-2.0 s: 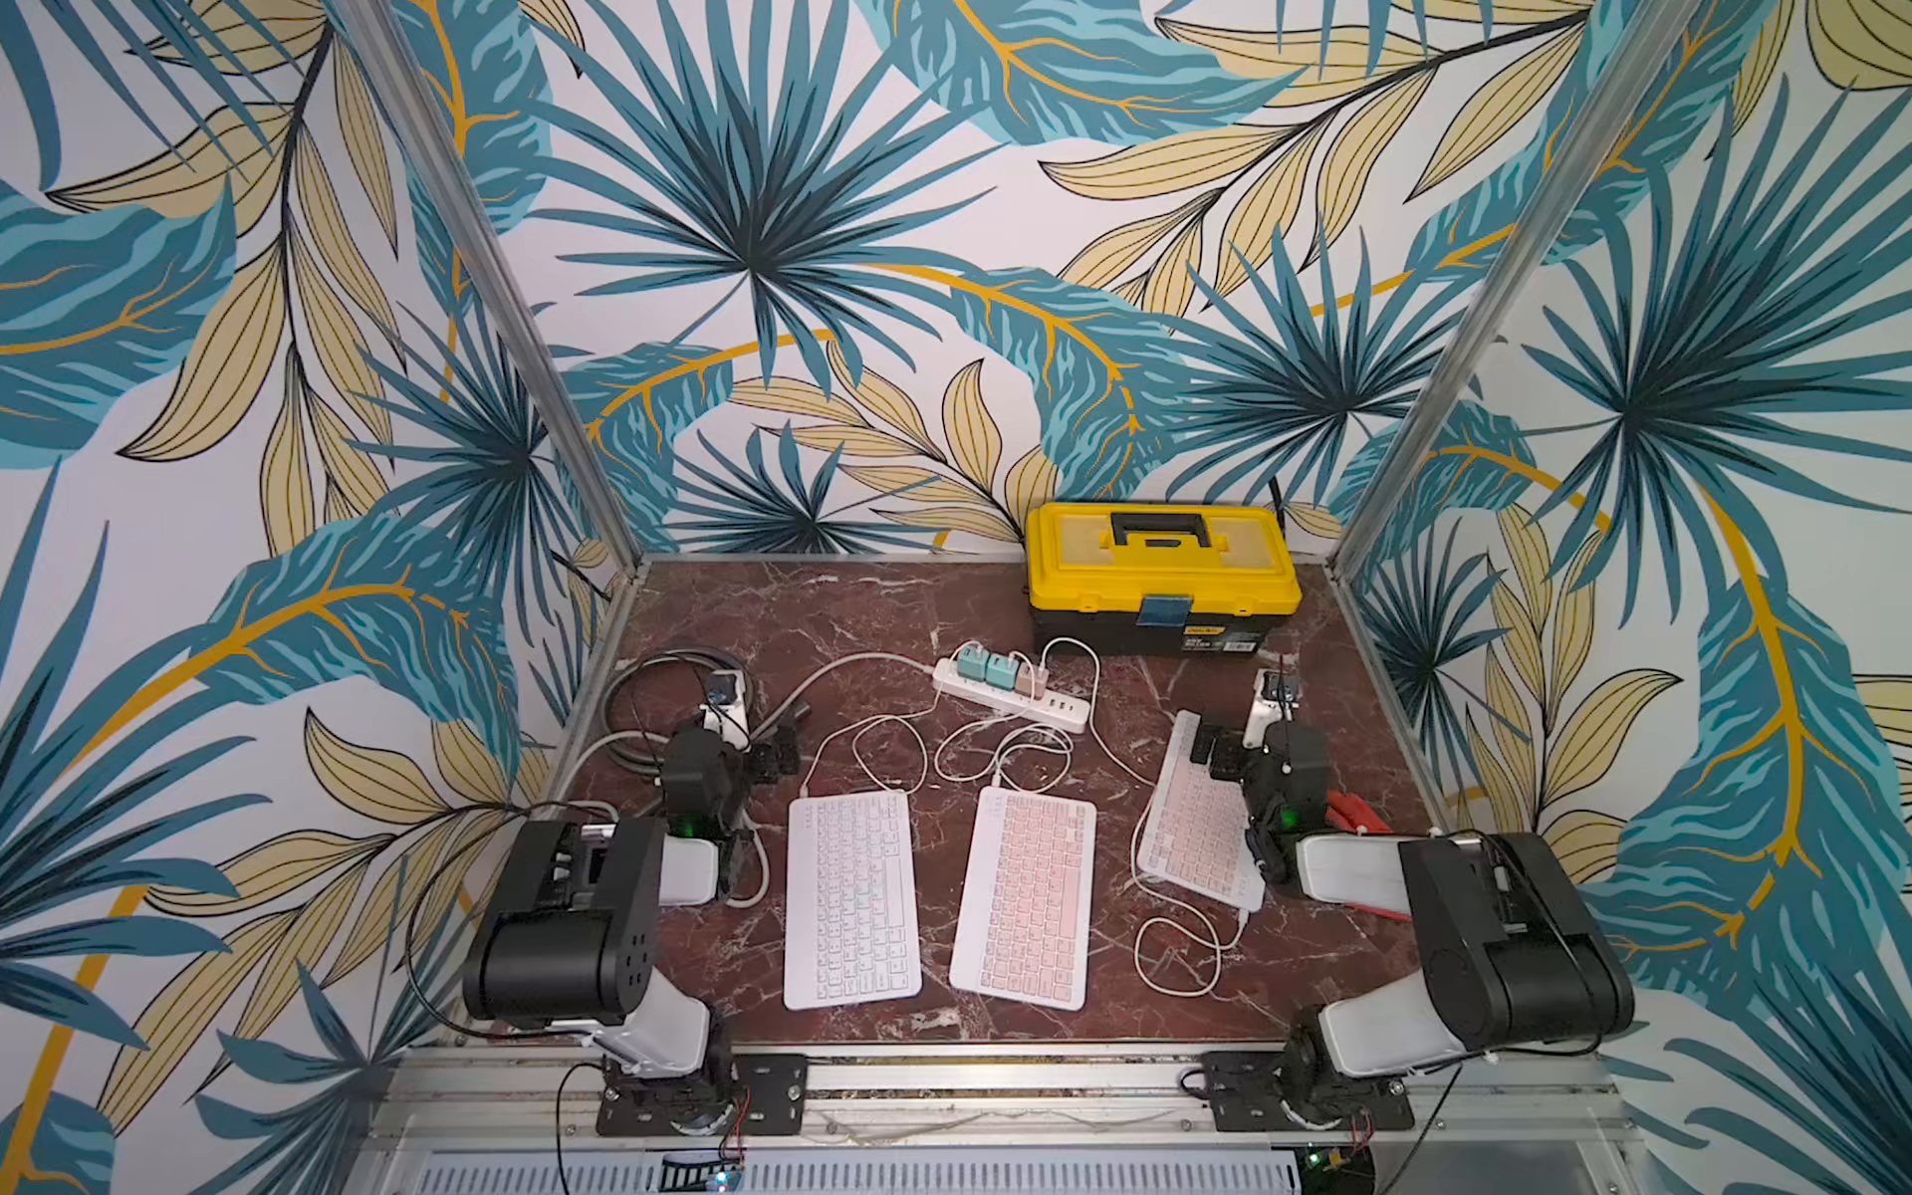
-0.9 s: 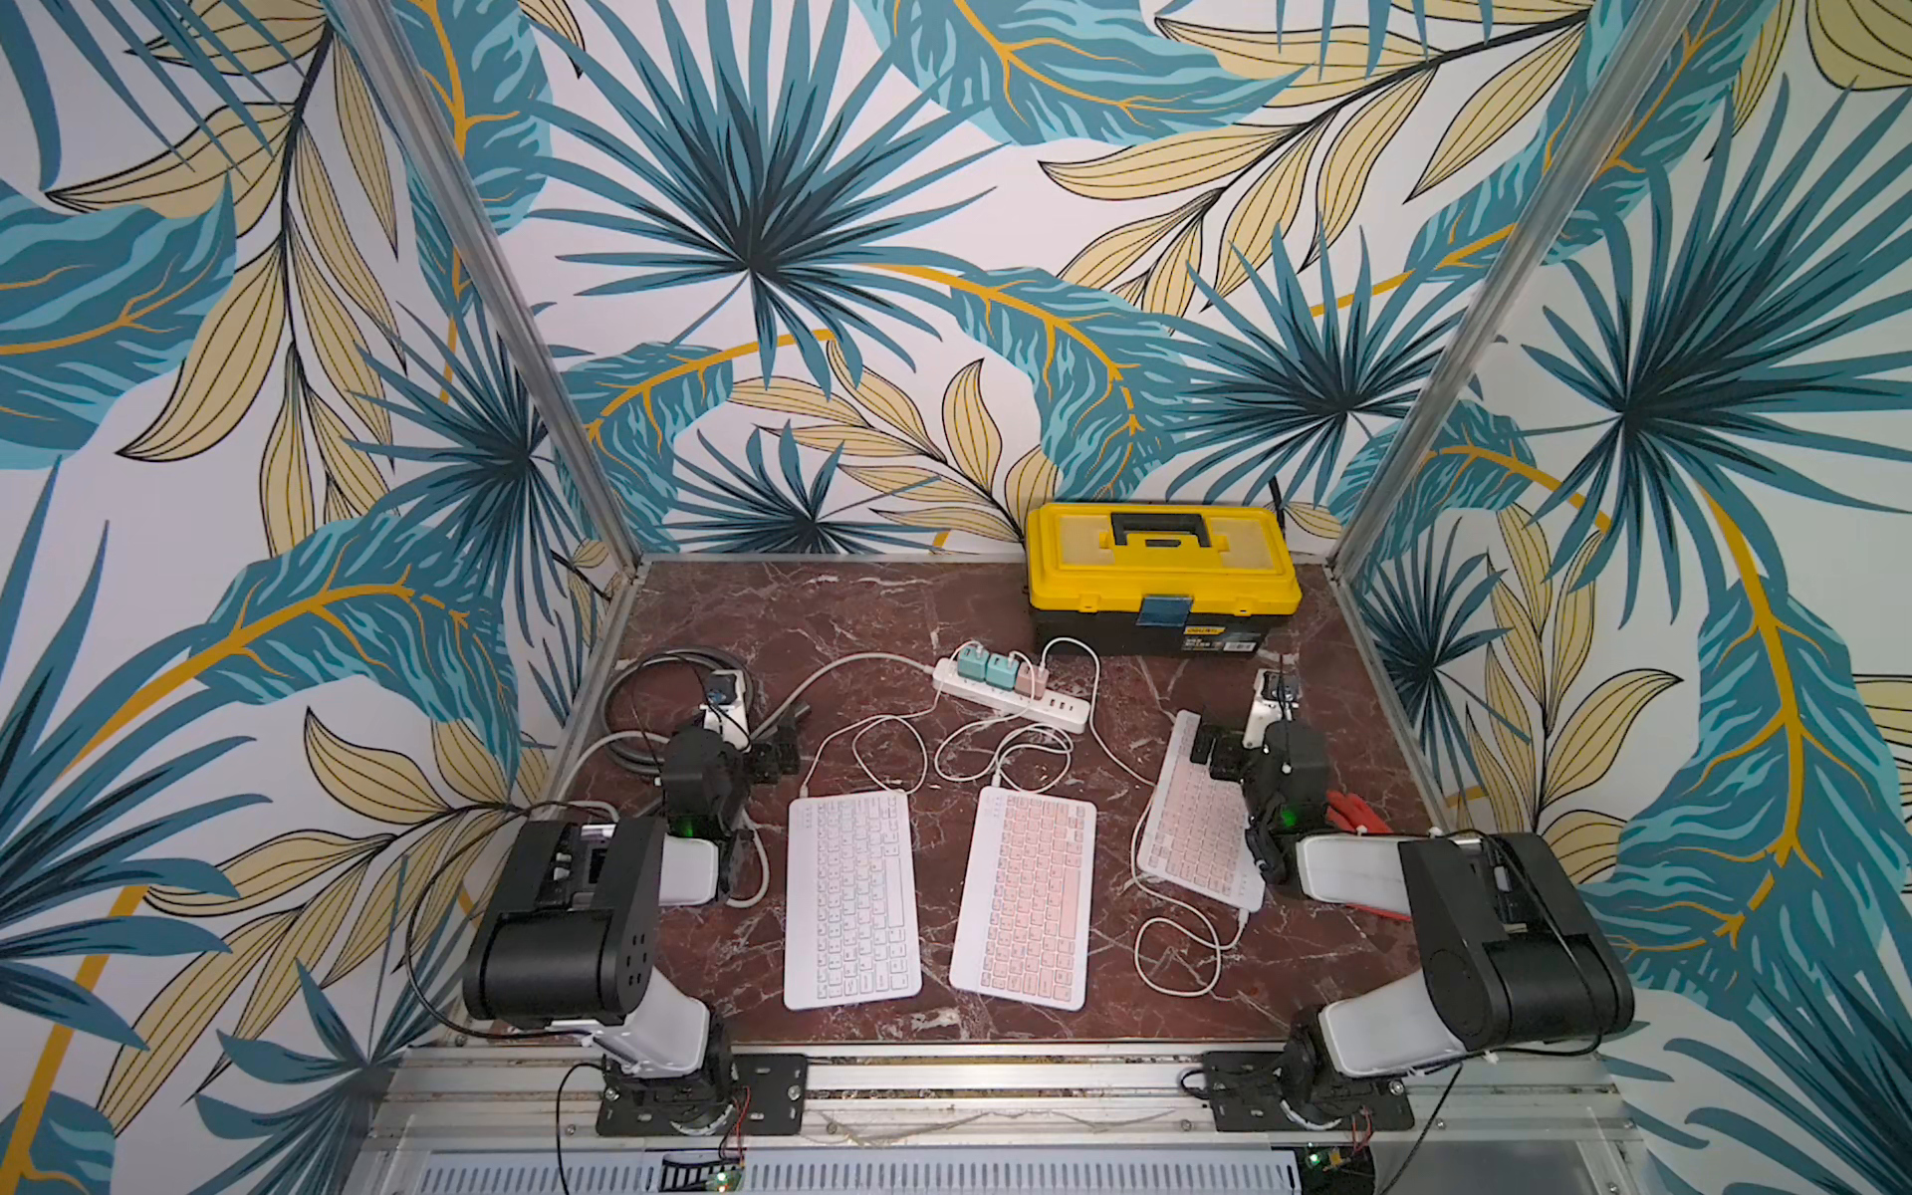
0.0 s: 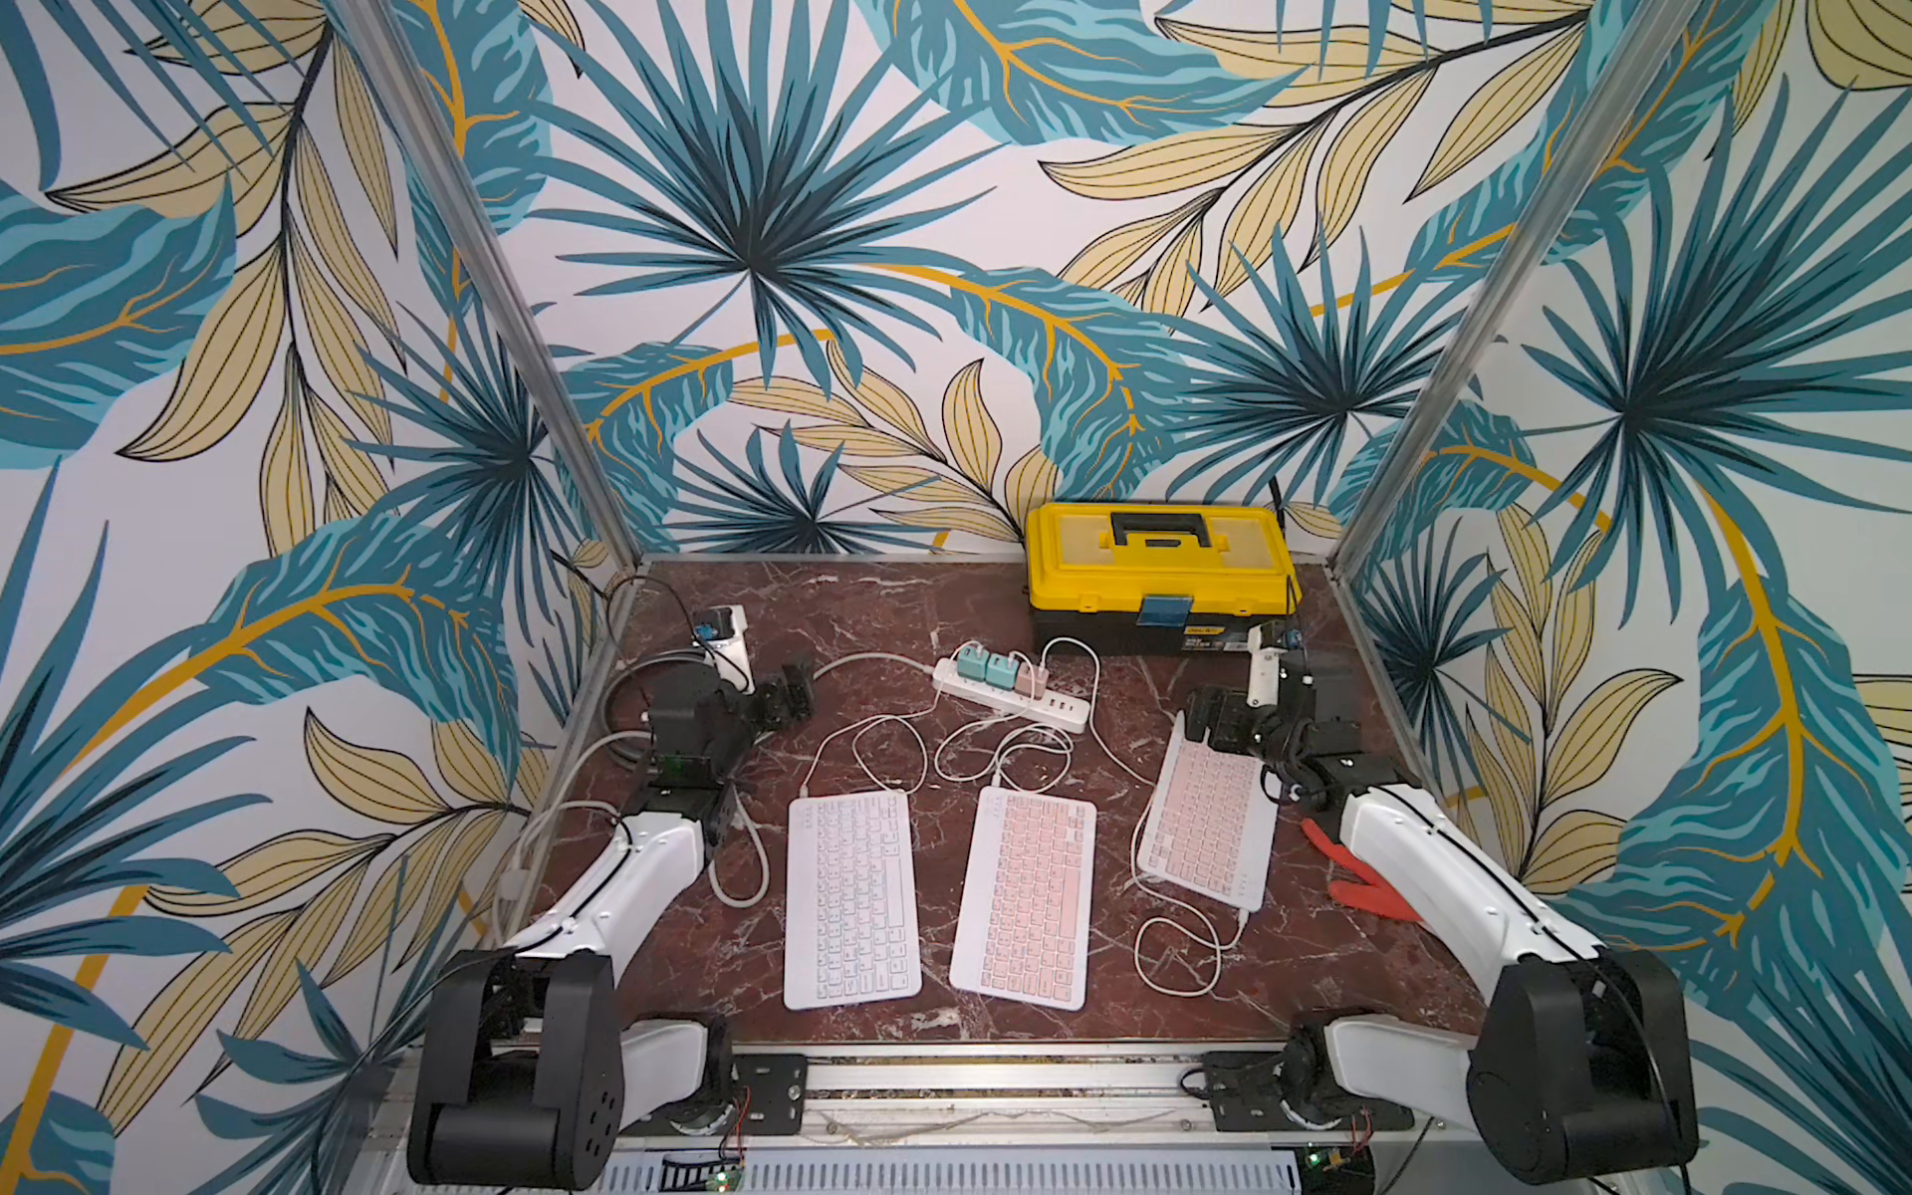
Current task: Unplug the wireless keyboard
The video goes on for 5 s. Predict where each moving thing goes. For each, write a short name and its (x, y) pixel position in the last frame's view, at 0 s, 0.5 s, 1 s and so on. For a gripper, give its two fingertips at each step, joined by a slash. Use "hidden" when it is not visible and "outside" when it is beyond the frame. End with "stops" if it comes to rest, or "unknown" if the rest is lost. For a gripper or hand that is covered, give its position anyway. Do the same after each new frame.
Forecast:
robot's left gripper: (748, 656)/(811, 654) (886, 683)/(939, 681) (949, 697)/(994, 690) (964, 698)/(1003, 687) (971, 705)/(1005, 692) (971, 704)/(1004, 691) (963, 703)/(993, 688) (961, 694)/(991, 674) (953, 687)/(986, 661) (957, 689)/(983, 666) (960, 696)/(980, 675)
robot's right gripper: (1186, 697)/(1249, 707) (1119, 727)/(1167, 723) (1065, 706)/(1095, 701) (1044, 693)/(1066, 678) (1038, 691)/(1054, 668) (1047, 698)/(1059, 679) (1032, 696)/(1043, 677) (1025, 698)/(1032, 685) (1022, 702)/(1028, 689) stops

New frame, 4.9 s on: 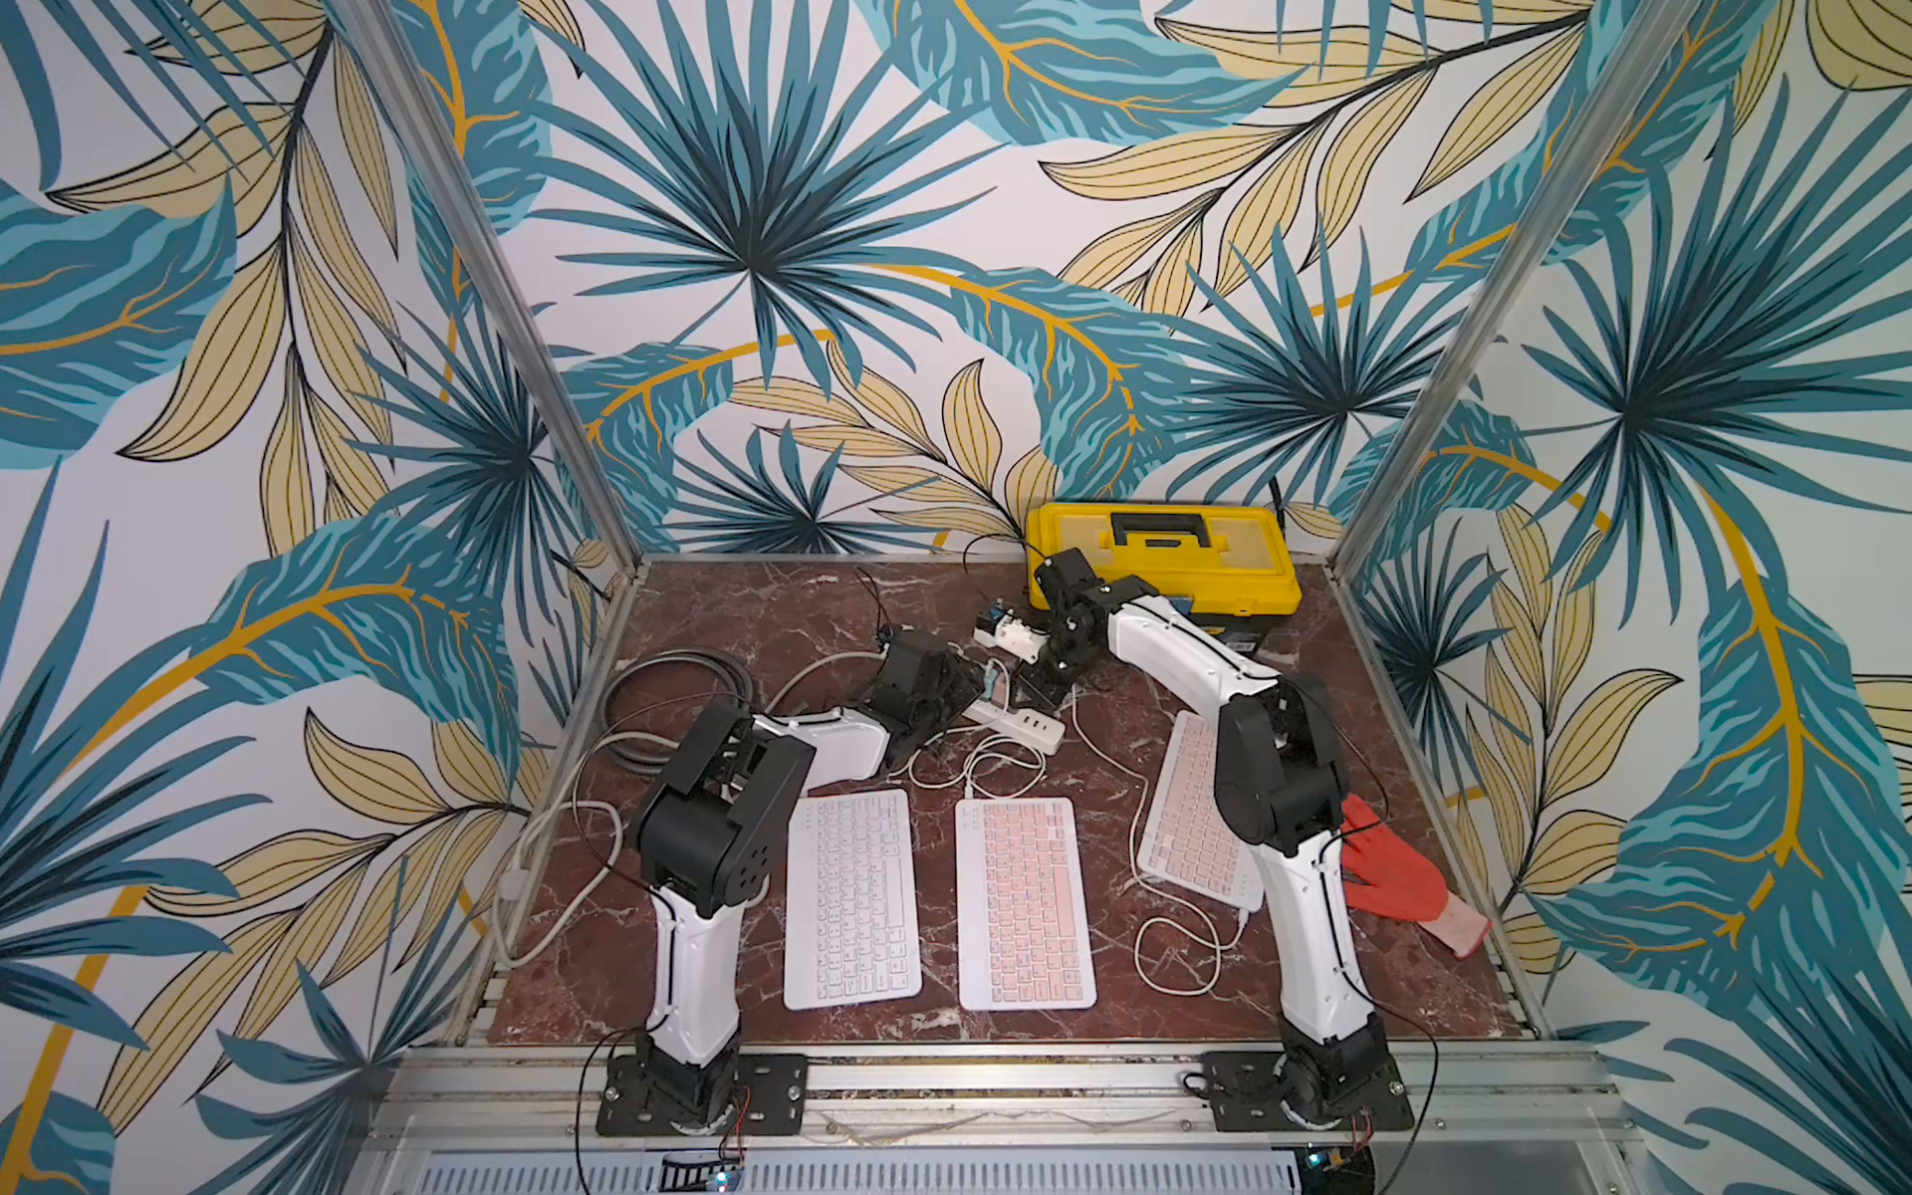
pink USB charger: hidden hidden hidden hidden hidden hidden hidden hidden (1022, 683) (1052, 691) (1074, 705)
robot's right gripper: (1010, 704)/(1018, 693) (993, 701)/(1006, 684) (1001, 709)/(1011, 695) (1002, 707)/(1010, 695) (996, 704)/(1005, 693) (994, 704)/(1003, 696) (994, 704)/(1003, 691) (1002, 699)/(1011, 689) (1007, 680)/(1016, 667) (1049, 673)/(1060, 665) (1054, 704)/(1065, 698)

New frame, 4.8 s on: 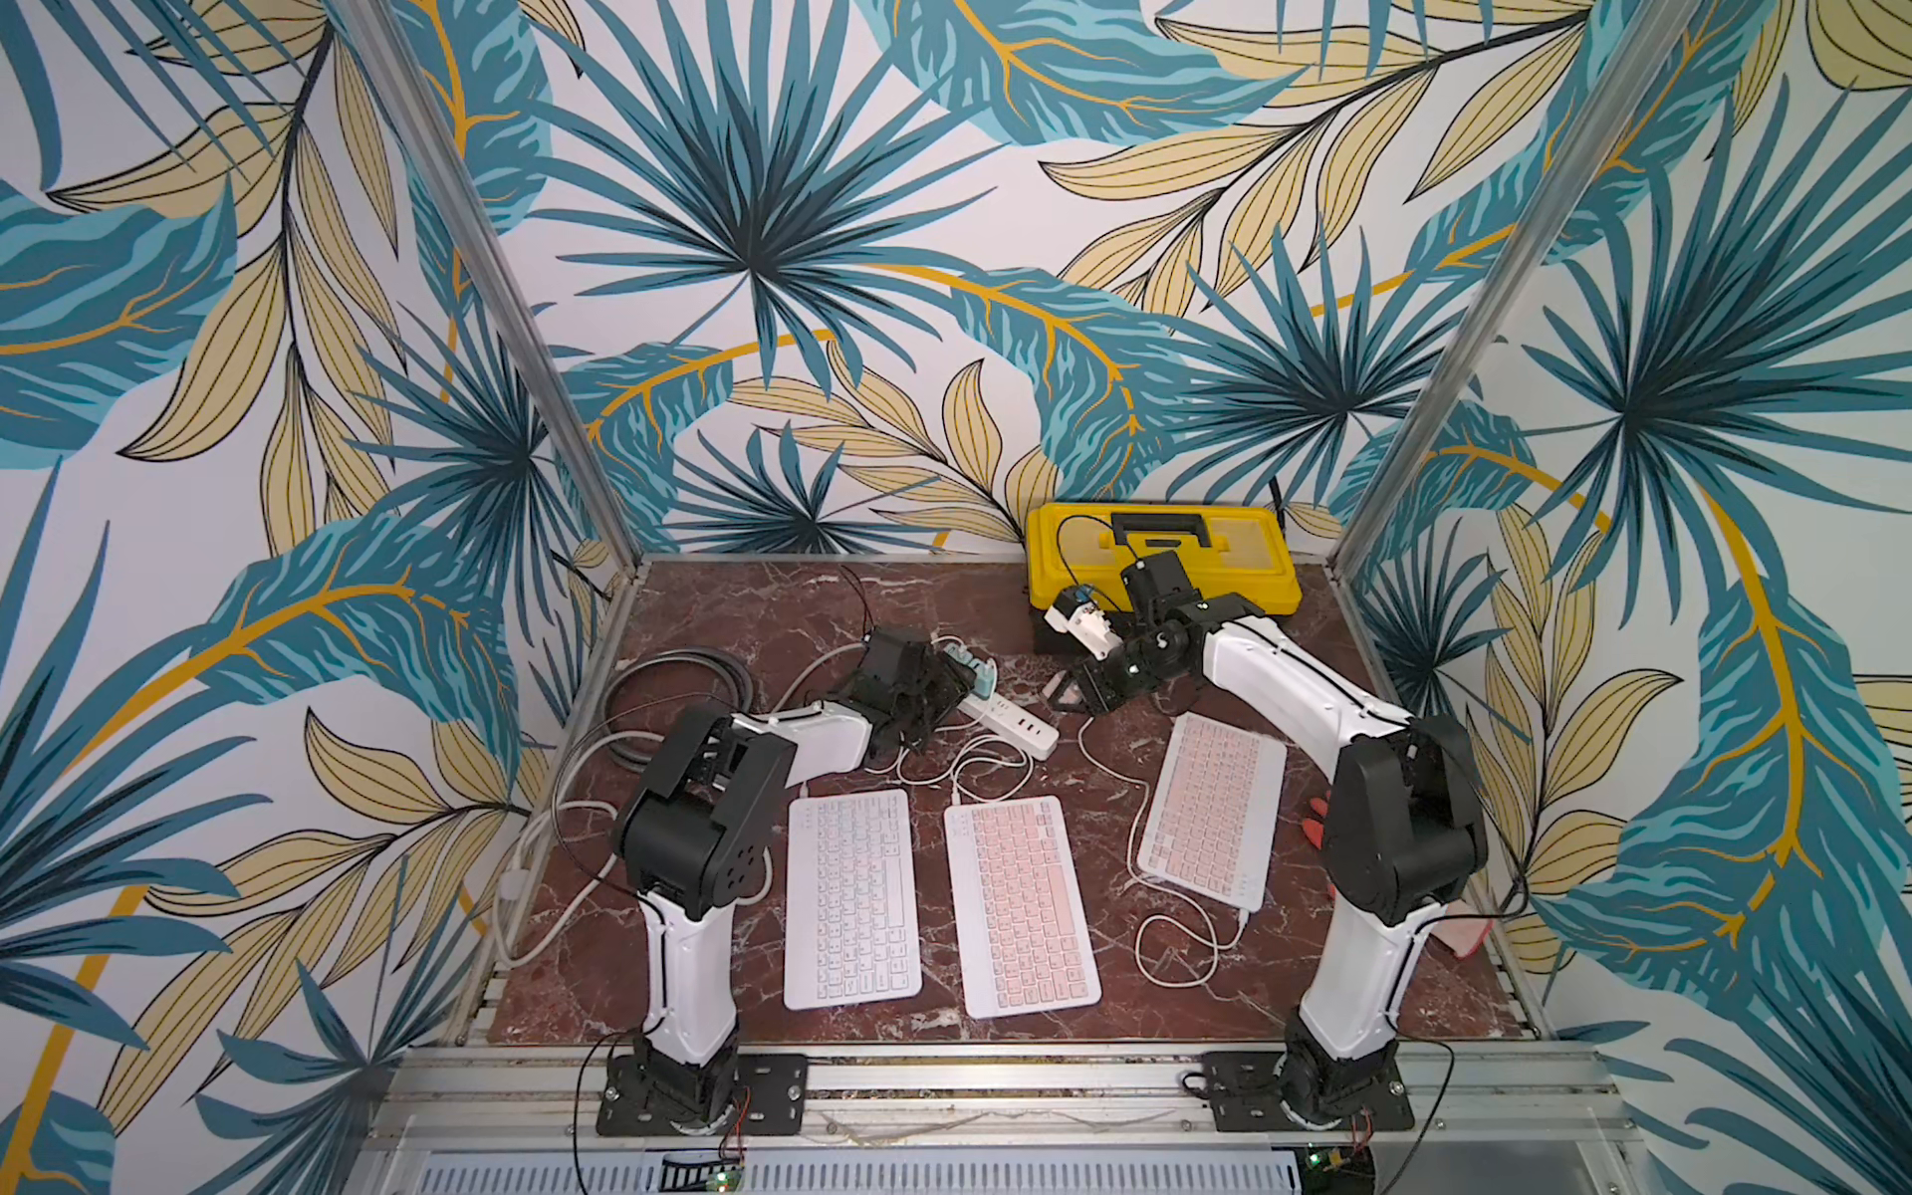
pink USB charger: (1070, 696) (1081, 719) (1082, 741) (1075, 753) (1075, 753) (1077, 740) (1063, 699) (1054, 671) (1052, 657) (1046, 661) (1028, 673)
robot's left gripper: (948, 701)/(973, 673) (968, 701)/(998, 680) (978, 716)/(1010, 696) (978, 720)/(1009, 700) (978, 720)/(1009, 700) (985, 722)/(1016, 704) (1024, 675)/(1054, 669) (1041, 661)/(1058, 662) (1048, 659)/(1054, 660) (1044, 657)/(1051, 656) (1011, 668)/(1021, 666)
robot's right gripper: (1052, 704)/(1063, 698) (1066, 713)/(1078, 708) (1073, 761)/(1087, 758) (1069, 771)/(1091, 766) (1071, 771)/(1089, 767) (1066, 765)/(1080, 763) (1047, 711)/(1055, 710) (1044, 689)/(1046, 687) (1044, 683)/(1043, 682) (1044, 679)/(1048, 679) (1059, 665)/(1071, 673)

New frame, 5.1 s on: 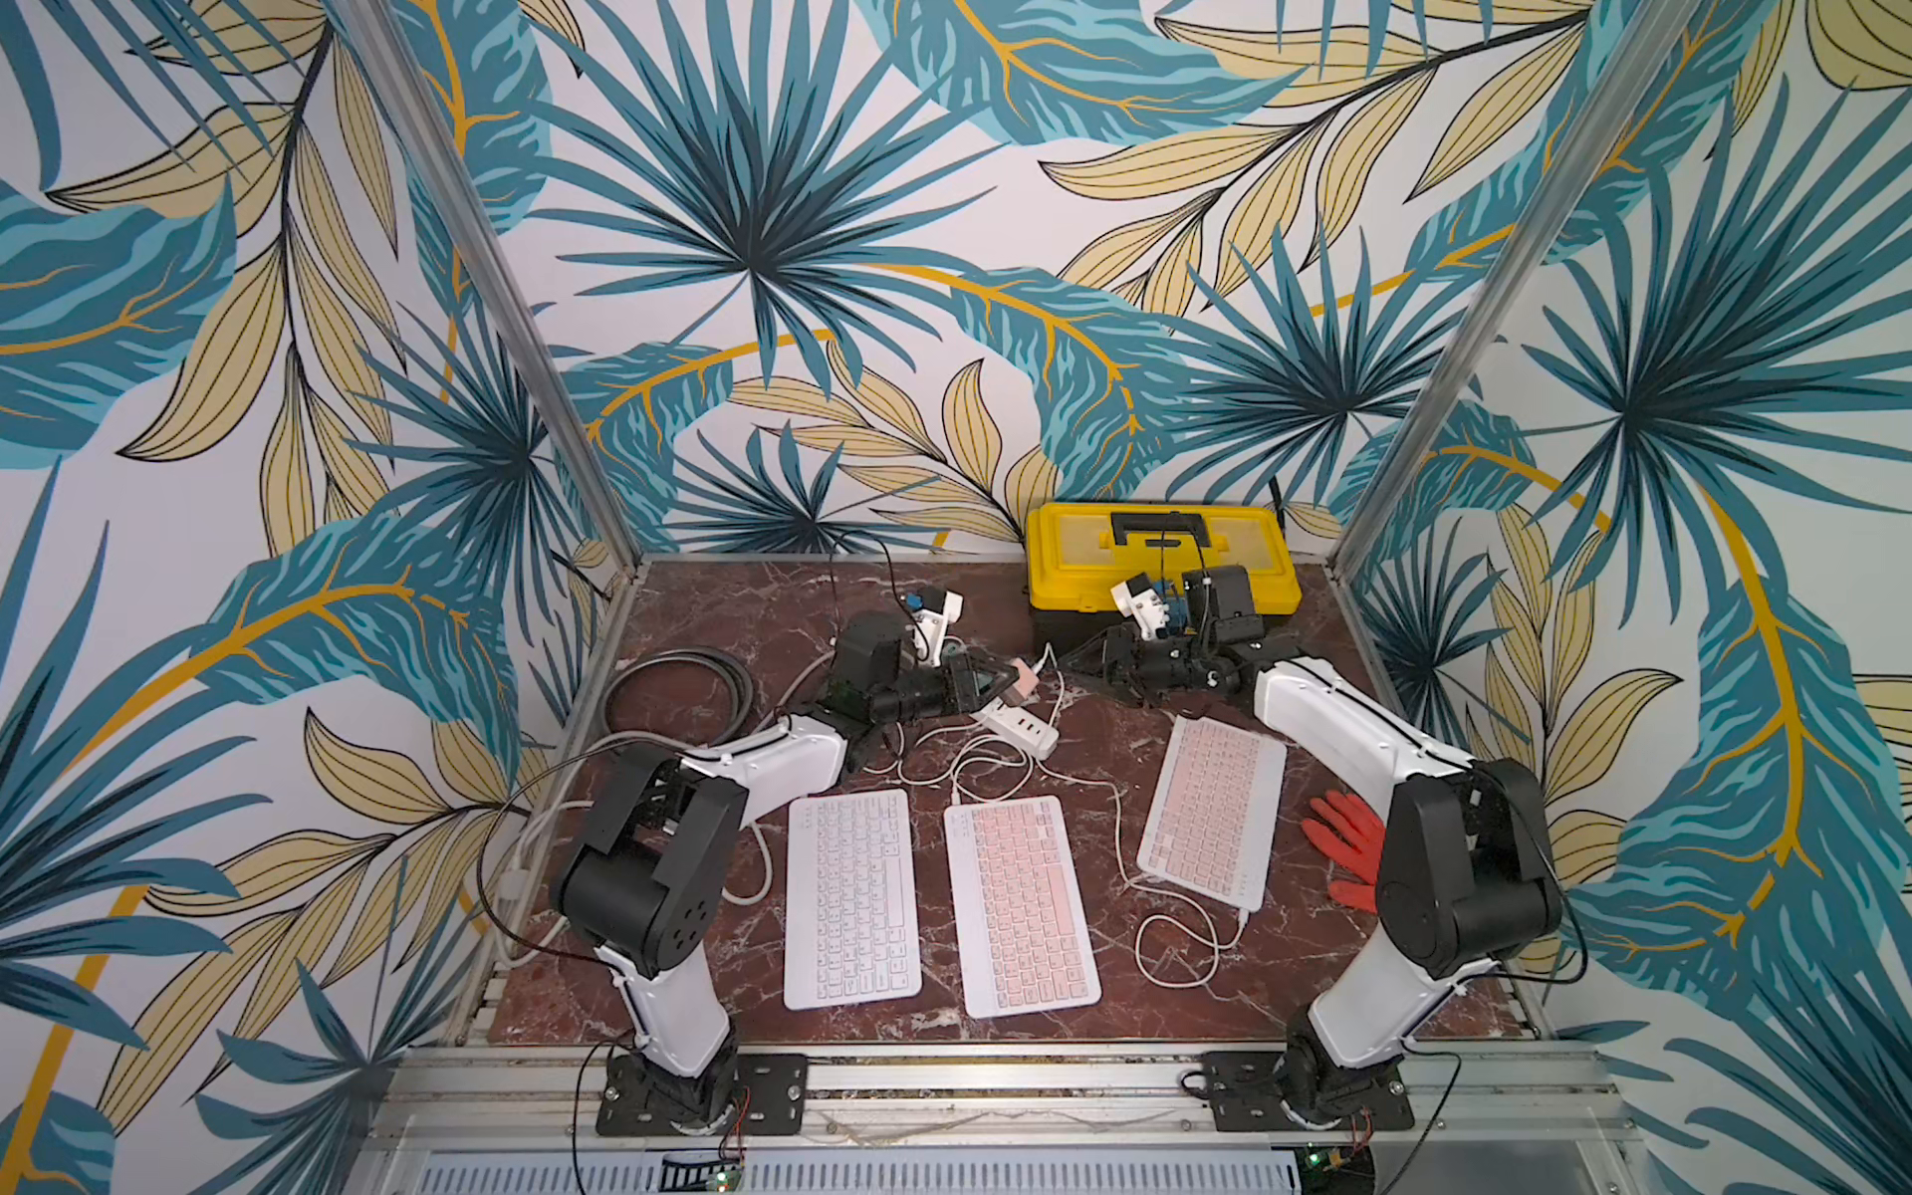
pink USB charger: (1022, 678) (1026, 687) (1034, 696) (1039, 701) (1040, 704) (1038, 711) (1037, 712) (1047, 696) (1062, 680) hidden hidden
robot's left gripper: (1007, 676)/(1017, 674) (1011, 684)/(1023, 684) (1021, 692)/(1034, 694) (1024, 702)/(1042, 705) (1041, 714)/(1052, 715) (1037, 725)/(1049, 727) (1036, 731)/(1047, 733) (1056, 702)/(1067, 701) (1067, 690)/(1081, 685) stops
robot's right gripper: (1059, 666)/(1072, 678) (1036, 673)/(1052, 690) (1037, 682)/(1041, 686) (1040, 687)/(1042, 689) (1040, 694)/(1042, 695) (1042, 703)/(1043, 705) (1119, 697)/(1121, 699) (1120, 693)/(1122, 694) (1108, 704)/(1110, 706) (1106, 725)/(1108, 726) (1098, 715)/(1116, 721)

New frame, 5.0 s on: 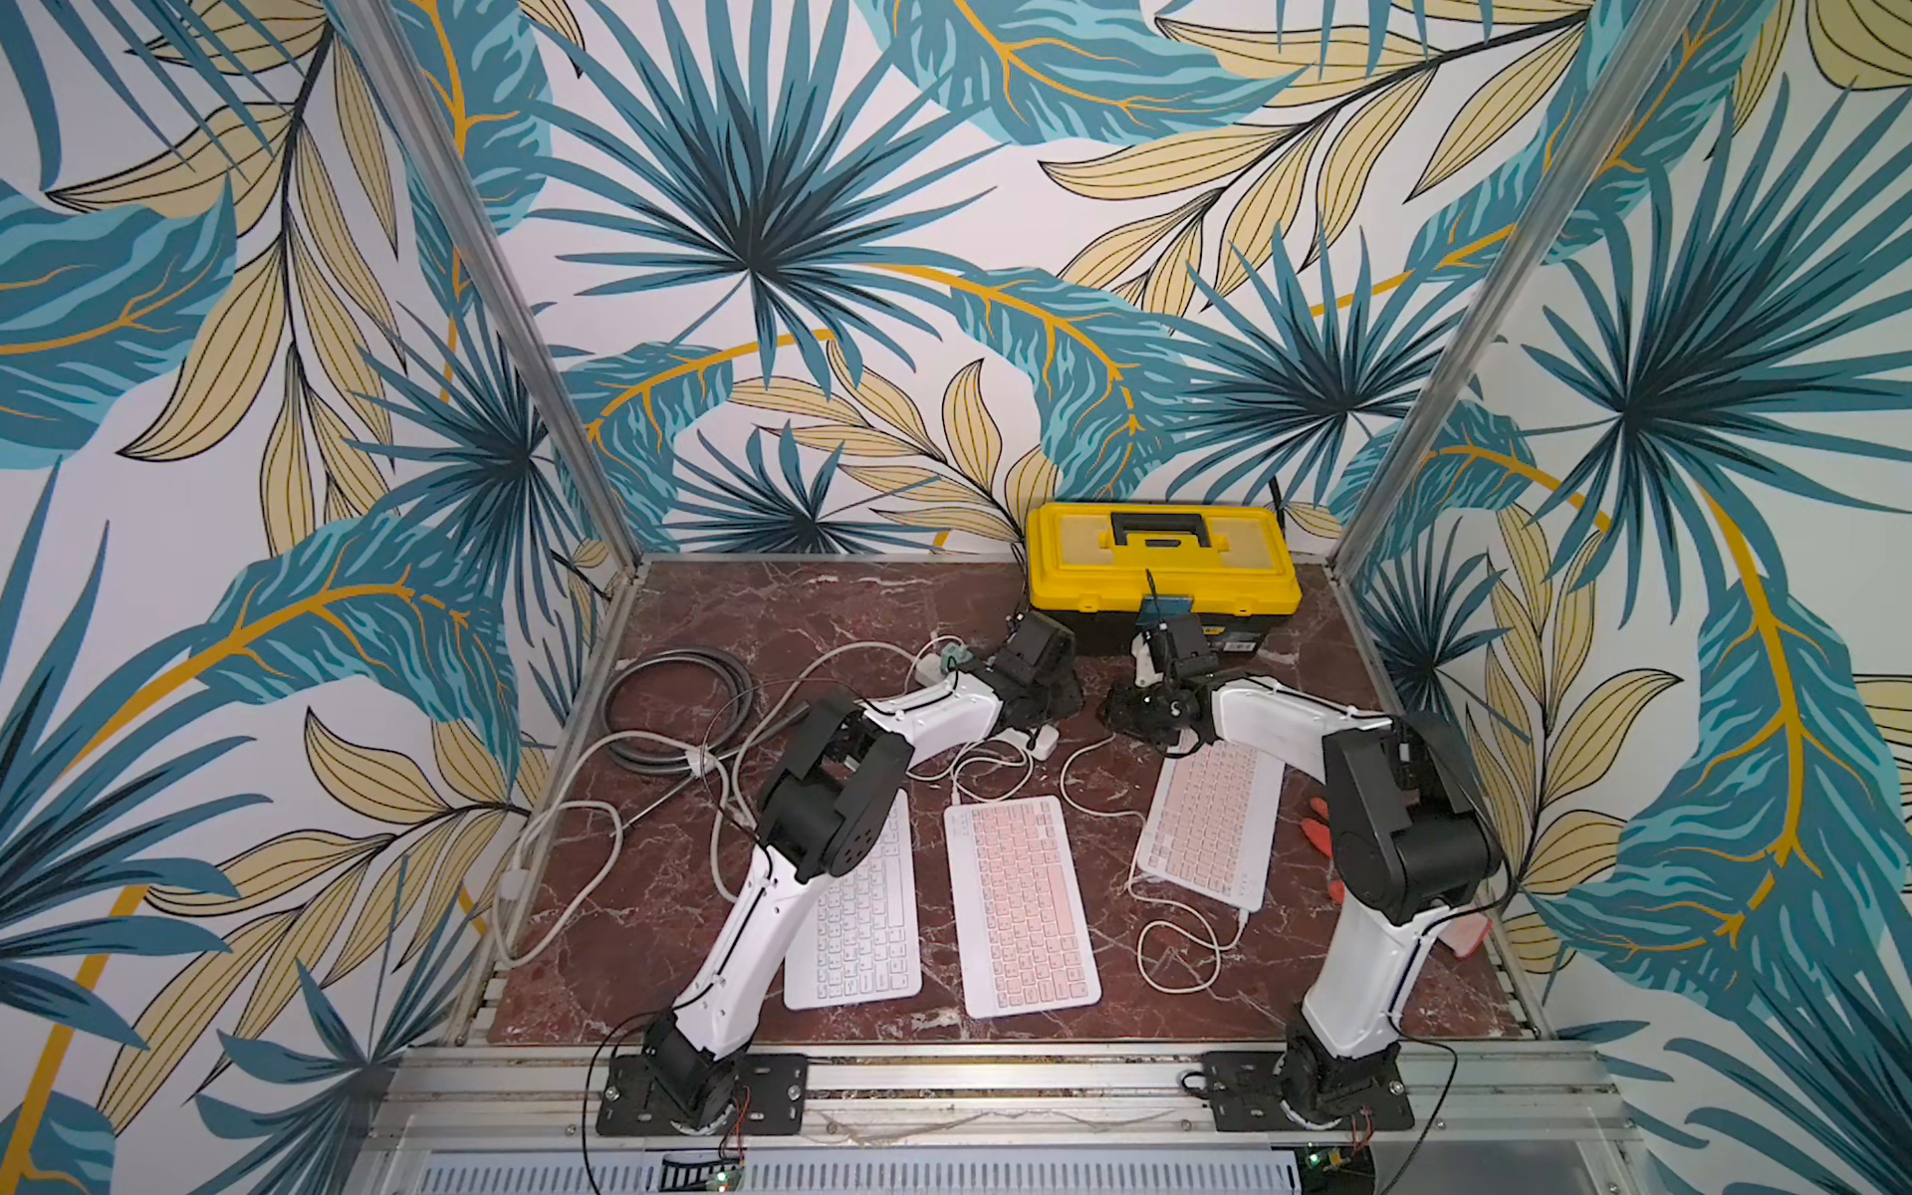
pink keyboard: (1210, 810) (1210, 810) (1210, 810) (1210, 810) (1210, 810) (1204, 804) (1195, 787) (1195, 768) stops
robot's left gripper: (1063, 701)/(1082, 693) (1060, 695)/(1095, 683) (1061, 667)/(1098, 659) (1073, 690)/(1108, 688) (1113, 730)/(1147, 731) (1130, 782)/(1162, 783) (1139, 796)/(1166, 794) (1140, 787)/(1167, 784) (1142, 775)/(1172, 777) (1194, 760)/(1224, 768) (1191, 785)/(1220, 794)
robot's right gripper: (1098, 715)/(1116, 721) (1103, 709)/(1133, 718) (1139, 720)/(1172, 732) (1192, 835)/(1228, 855) (1233, 865)/(1273, 895) (1233, 845)/(1270, 874) (1218, 805)/(1250, 826) (1217, 780)/(1252, 799) (1240, 802)/(1274, 821) (1239, 853)/(1266, 869) (1230, 865)/(1257, 878)

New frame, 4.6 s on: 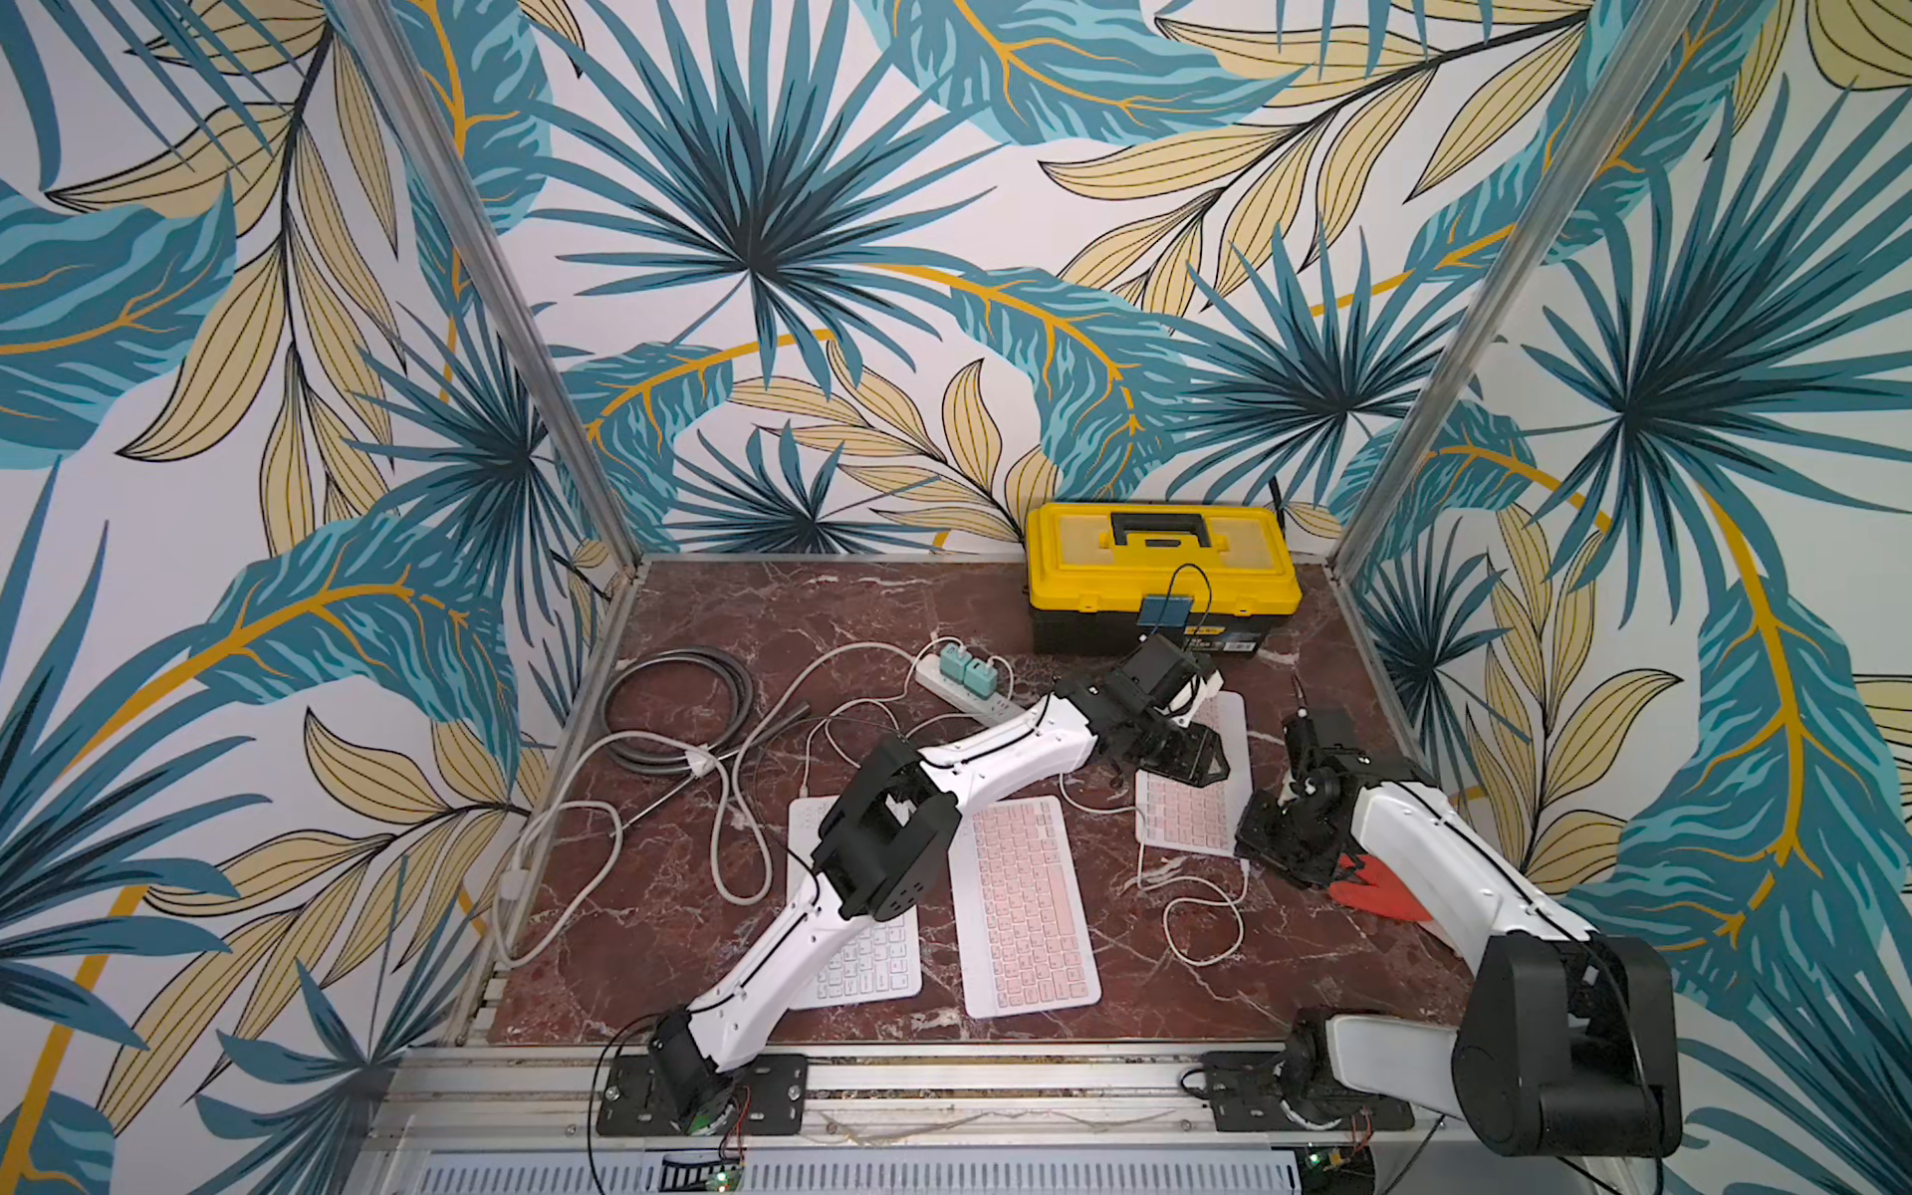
white charging cable: (1159, 848) (1155, 850) (1150, 851) (1135, 851) (1129, 851) (1126, 854) stops
robot's left gripper: (1198, 764)/(1228, 772) (1189, 785)/(1218, 794) (1162, 771)/(1193, 781) (1151, 775)/(1181, 790) (1141, 791)/(1169, 808) stops
robot's right gripper: (1238, 854)/(1264, 870) (1228, 865)/(1256, 877) (1228, 863)/(1244, 870) (1207, 875)/(1218, 880) (1206, 881)/(1212, 883) (1201, 883)/(1206, 885) (1192, 888)/(1196, 890) (1185, 898)/(1191, 900) (1186, 910)/(1194, 914) (1184, 896)/(1207, 904) (1192, 891)/(1207, 896)

